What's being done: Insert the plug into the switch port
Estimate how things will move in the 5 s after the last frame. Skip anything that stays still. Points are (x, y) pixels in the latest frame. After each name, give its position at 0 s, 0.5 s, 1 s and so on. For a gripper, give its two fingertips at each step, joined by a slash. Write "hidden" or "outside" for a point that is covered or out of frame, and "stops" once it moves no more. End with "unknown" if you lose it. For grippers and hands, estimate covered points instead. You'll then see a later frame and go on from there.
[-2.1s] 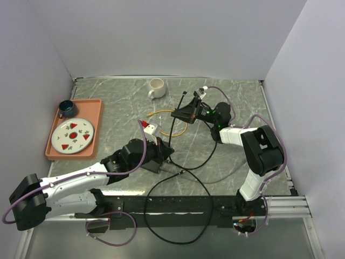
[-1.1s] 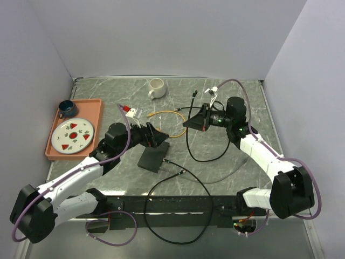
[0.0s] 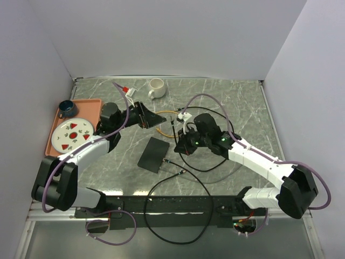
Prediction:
curved black cable: (204, 139) (204, 140) (204, 141) (203, 140) (202, 141) (202, 142) (202, 142) (203, 142) (203, 143) (205, 144) (209, 145)
robot's left gripper: (161, 117)/(166, 119) (165, 119)/(168, 120) (170, 119)/(170, 119) (167, 116)/(168, 116) (166, 123)/(166, 123) (169, 126)/(169, 126) (170, 125)/(170, 126) (171, 125)/(171, 125) (171, 126)/(171, 126) (167, 122)/(172, 128) (160, 120)/(169, 125)
robot's right gripper: (175, 150)/(175, 150) (172, 153)/(172, 153) (171, 154)/(171, 154) (167, 155)/(176, 146) (172, 140)/(176, 133) (168, 134)/(169, 131) (169, 133)/(169, 131) (169, 132)/(169, 132) (169, 133)/(169, 133) (170, 134)/(170, 134) (176, 138)/(176, 138)

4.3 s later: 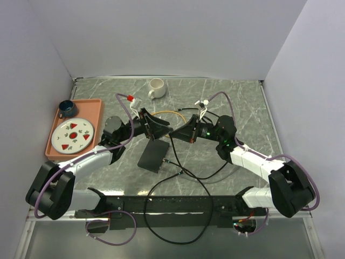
curved black cable: (204, 144) (206, 145) (216, 146) (220, 150) (219, 150) (218, 150) (217, 149) (216, 148) stops
robot's left gripper: (169, 123)/(173, 128) (163, 121)/(171, 126) (152, 121)/(164, 123) (143, 133)/(156, 130) (144, 144)/(157, 141) (150, 144)/(162, 143) stops
robot's right gripper: (170, 134)/(170, 134) (173, 137)/(173, 137) (185, 142)/(185, 142) (187, 149)/(187, 149) (182, 151)/(182, 151) (179, 155)/(179, 155) (176, 157)/(176, 157) (174, 159)/(174, 159) stops

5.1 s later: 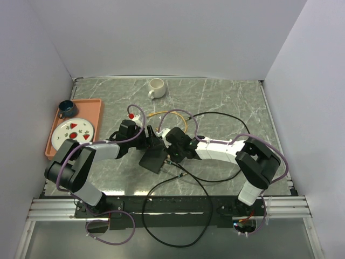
robot's left gripper: (150, 145)/(161, 143) (151, 145)/(161, 143) (152, 145)/(161, 143) (153, 144)/(162, 143) (154, 145)/(164, 144) (156, 146)/(166, 146) (157, 146)/(166, 147) (157, 147)/(167, 147) (159, 147)/(168, 148) stops

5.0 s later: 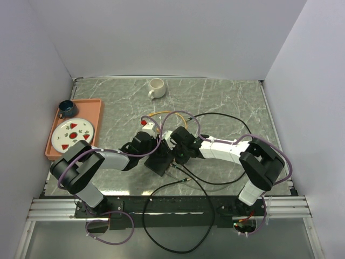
yellow cable: (170, 124) (170, 124) (170, 124) (170, 124) (170, 124) (170, 124) (170, 124) (170, 125) (178, 122) (202, 105) (191, 122)
robot's left gripper: (160, 147)/(169, 149) (160, 147)/(170, 149) (157, 149)/(169, 150) (151, 152)/(166, 151) (142, 144)/(157, 142) (138, 137)/(152, 135) (135, 135)/(149, 132) (136, 136)/(150, 134) (136, 136)/(150, 134) (138, 138)/(151, 136) (150, 126)/(160, 126)
robot's right gripper: (176, 161)/(176, 161) (177, 161)/(177, 161) (176, 161)/(176, 161) (164, 147)/(170, 142) (165, 143)/(174, 134) (161, 134)/(171, 126) (155, 131)/(164, 125) (158, 136)/(163, 132) (167, 132)/(167, 132) (188, 107)/(188, 107) (185, 135)/(185, 135)

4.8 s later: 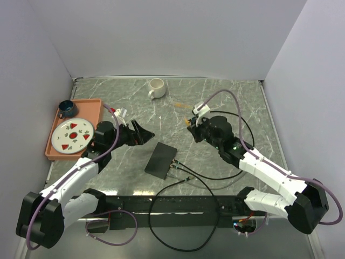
yellow cable: (194, 115) (188, 131) (183, 135) (178, 140) (167, 148) (163, 151) (163, 147) (160, 141) (157, 136) (159, 138) (162, 138)
robot's left gripper: (143, 134)/(154, 133) (159, 123)/(169, 122) (172, 126)/(180, 125) (161, 119)/(174, 123) (157, 125)/(166, 138) (167, 133)/(170, 146) (170, 137)/(171, 141) (170, 133)/(170, 134) (167, 120)/(167, 120) (167, 122)/(167, 122) (167, 123)/(168, 123)
robot's right gripper: (188, 127)/(188, 127) (182, 137)/(182, 137) (183, 136)/(183, 136) (178, 143)/(178, 143) (177, 147)/(177, 147) (174, 150)/(174, 150) (174, 148)/(174, 148) (174, 146)/(175, 136) (171, 140)/(180, 126) (170, 135)/(179, 124) (169, 133)/(176, 125)

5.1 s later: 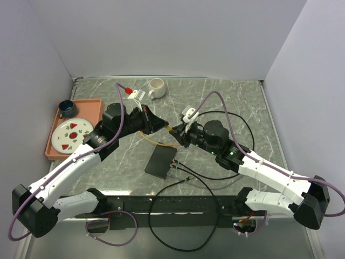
yellow cable: (163, 138) (169, 138) (221, 105) (216, 130) (199, 146) (197, 151) (199, 153) stops
robot's left gripper: (167, 122)/(168, 122) (161, 122)/(172, 124) (152, 120)/(166, 121) (148, 133)/(163, 132) (147, 142)/(161, 141) (153, 146)/(166, 145) (157, 143)/(168, 142) (159, 142)/(169, 142) (160, 143)/(170, 142) stops
robot's right gripper: (169, 131)/(172, 128) (174, 126)/(174, 126) (223, 104)/(223, 104) (193, 140)/(193, 140) (185, 153)/(185, 153) (182, 157)/(182, 157) (186, 159)/(186, 159) (185, 161)/(185, 161) (183, 162)/(183, 162) stops

